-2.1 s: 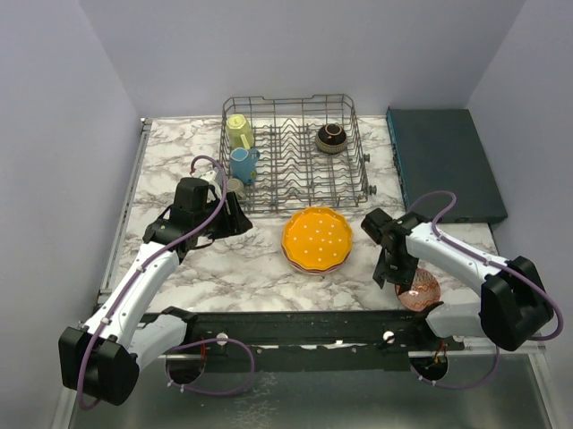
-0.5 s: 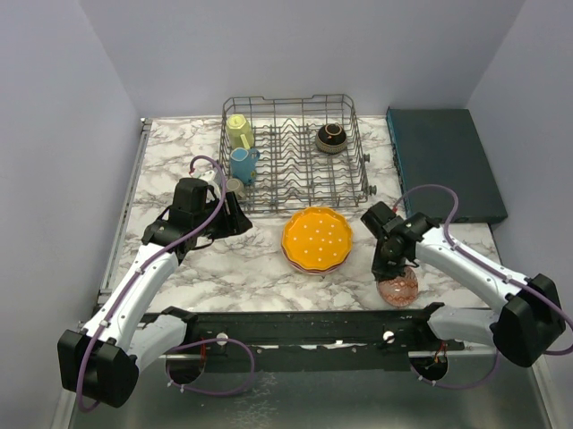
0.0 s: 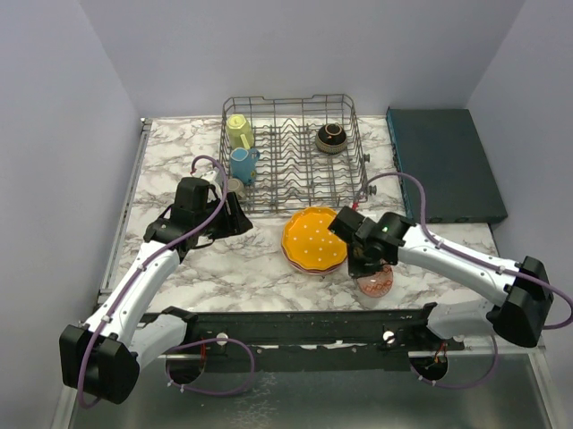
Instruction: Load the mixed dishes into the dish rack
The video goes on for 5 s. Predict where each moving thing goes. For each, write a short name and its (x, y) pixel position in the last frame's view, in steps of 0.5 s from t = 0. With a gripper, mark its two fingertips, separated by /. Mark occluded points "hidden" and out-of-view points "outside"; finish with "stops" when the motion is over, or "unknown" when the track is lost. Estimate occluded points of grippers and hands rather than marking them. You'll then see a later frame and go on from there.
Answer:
red and blue patterned bowl: (374, 278) (345, 273) (313, 262) (296, 259) (289, 257) (290, 255) (289, 252) (287, 250) (283, 248) (281, 248) (281, 235)
robot's left gripper: (235, 227)/(252, 224) (238, 228)/(254, 226) (249, 231)/(264, 230) (262, 237)/(276, 238) (265, 240)/(279, 241) (268, 241)/(278, 242) (273, 243)/(276, 244) (273, 245)/(273, 245) (273, 243)/(273, 243) (271, 244)/(271, 244) (269, 233)/(269, 233)
robot's right gripper: (356, 275)/(356, 275) (328, 279)/(328, 279) (308, 278)/(308, 278) (293, 282)/(293, 282) (293, 280)/(293, 280) (295, 278)/(295, 278) (292, 274)/(292, 274) (292, 268)/(291, 251) (297, 256)/(305, 230) (307, 212)/(332, 193) (317, 194)/(346, 190)

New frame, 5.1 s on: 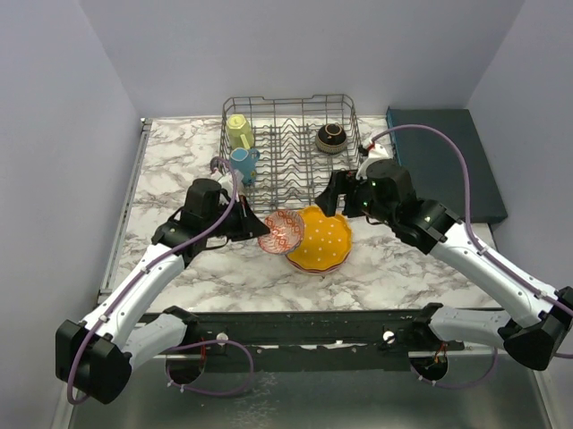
red and blue patterned bowl: (281, 231) (285, 211) (287, 204) stops
robot's left gripper: (269, 229)/(269, 229) (272, 211)/(272, 211) (275, 206)/(275, 206) (276, 203)/(276, 203) (277, 201)/(277, 201) (277, 202)/(277, 202) (278, 203)/(278, 203) (278, 205)/(278, 205) (275, 204)/(275, 204) stops
robot's right gripper: (318, 198)/(345, 196) (311, 203)/(329, 208) (313, 205)/(323, 212) (312, 203)/(317, 210) (308, 204)/(311, 212) (306, 202)/(308, 209) (306, 201)/(307, 209) (302, 200)/(304, 209) stops

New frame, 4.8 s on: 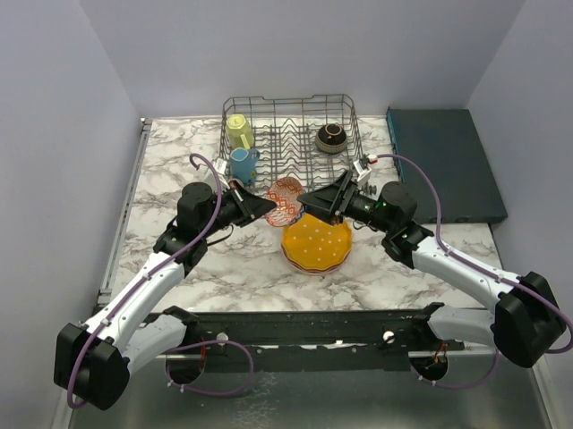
red and blue patterned bowl: (286, 202) (288, 202) (298, 191) (311, 177) (323, 164) (329, 159) (329, 160) (331, 164) (332, 167) hidden hidden
robot's left gripper: (274, 203)/(275, 203) (270, 209)/(277, 206) (264, 206)/(273, 203) (254, 212)/(266, 211) (247, 219)/(260, 219) (243, 223)/(257, 224) stops
robot's right gripper: (298, 199)/(301, 207) (301, 198)/(305, 206) (305, 191)/(315, 198) (312, 175)/(329, 179) (315, 162)/(337, 163) (316, 162)/(338, 159) (315, 163)/(336, 157) (320, 167)/(339, 158) (324, 169)/(342, 159) stops

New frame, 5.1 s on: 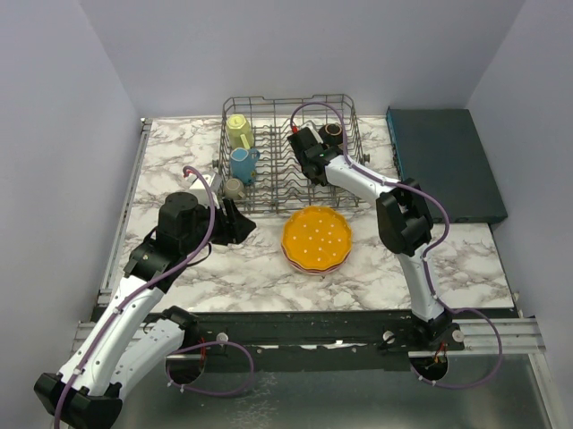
robot's left gripper: (241, 222)/(255, 224) (241, 222)/(255, 224) (241, 223)/(255, 224) (242, 223)/(256, 224) (242, 223)/(256, 224) (243, 224)/(257, 225) (246, 227)/(260, 227) (260, 244)/(274, 241) (267, 247)/(285, 242) (274, 244)/(292, 237) (281, 241)/(294, 237)
robot's right gripper: (324, 172)/(343, 160) (323, 172)/(343, 161) (320, 173)/(341, 163) (313, 163)/(337, 154) (308, 150)/(335, 145) (321, 175)/(347, 170) (336, 191)/(362, 187) (341, 221)/(366, 218) (334, 236)/(359, 237) (331, 236)/(354, 241) (329, 240)/(348, 246)

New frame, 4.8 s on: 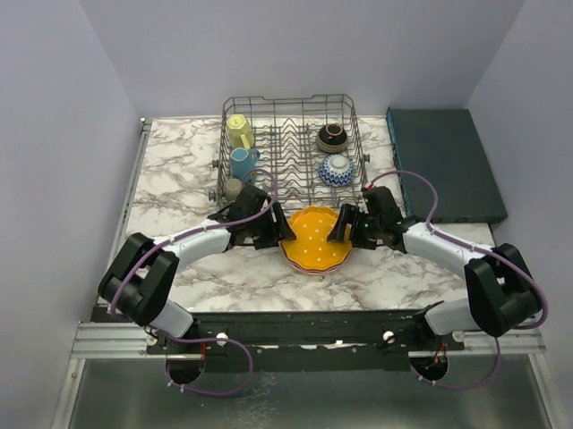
orange polka-dot plate: (317, 239) (317, 239) (317, 239) (312, 249) (307, 259) (302, 270) (301, 279) stops
pink plate: (316, 243) (316, 243) (316, 243) (311, 253) (306, 264) (302, 275) (301, 283) stops
robot's left gripper: (279, 243)/(295, 236) (282, 242)/(292, 238) (282, 243)/(291, 239) (281, 245)/(289, 242) (273, 262)/(281, 259) (267, 277)/(276, 273) (266, 286)/(278, 280) (265, 274)/(280, 268) (272, 247)/(290, 243) (265, 229)/(285, 220) (266, 221)/(287, 202)
robot's right gripper: (329, 238)/(350, 243) (329, 241)/(346, 247) (332, 242)/(345, 247) (331, 244)/(343, 250) (325, 260)/(336, 265) (322, 276)/(334, 280) (322, 281)/(338, 285) (327, 256)/(348, 259) (336, 219)/(361, 219) (339, 210)/(365, 209) (342, 216)/(368, 215)

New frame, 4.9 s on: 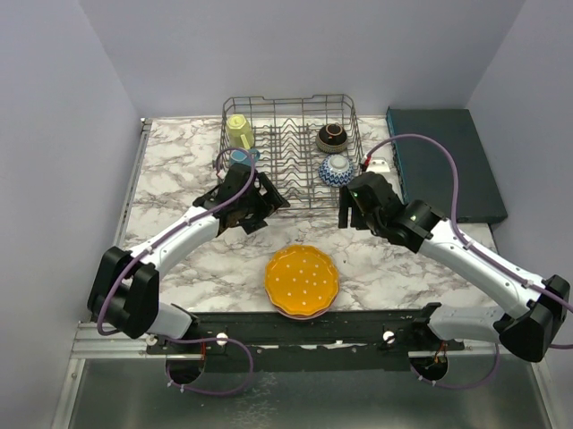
red and blue patterned bowl: (336, 171) (336, 171) (336, 171) (336, 172) (334, 174) (330, 180) (326, 186) (319, 192) (308, 200) (297, 208) (296, 208)
wire dish rack: (293, 156) (293, 156) (293, 155) (293, 155) (292, 155) (290, 157) (288, 159) (285, 163) (280, 167) (274, 170) (274, 170)
blue mug: (243, 165) (243, 165) (243, 165) (244, 164) (243, 162) (240, 162) (238, 162) (233, 161) (225, 159) stops
black bowl with patterned rim: (331, 139) (331, 139) (332, 139) (332, 139) (334, 142) (333, 148) (332, 153) (329, 160) (324, 168) (319, 178) (319, 178)
robot's left gripper: (266, 222)/(287, 203) (268, 214)/(283, 191) (273, 205)/(282, 191) (276, 204)/(280, 198) (271, 202)/(275, 197) (261, 203)/(264, 199) (252, 203)/(256, 200) (238, 203)/(241, 201) (225, 203)/(228, 200) (210, 199)/(212, 197) (208, 198)/(210, 197)
robot's right gripper: (341, 214)/(367, 213) (346, 225)/(372, 224) (348, 230)/(374, 229) (348, 230)/(374, 230) (347, 231)/(373, 230) (345, 232)/(371, 231) (343, 233)/(369, 232) (337, 232)/(363, 231) (335, 231)/(360, 230) (327, 223)/(355, 221) (331, 197)/(358, 198)

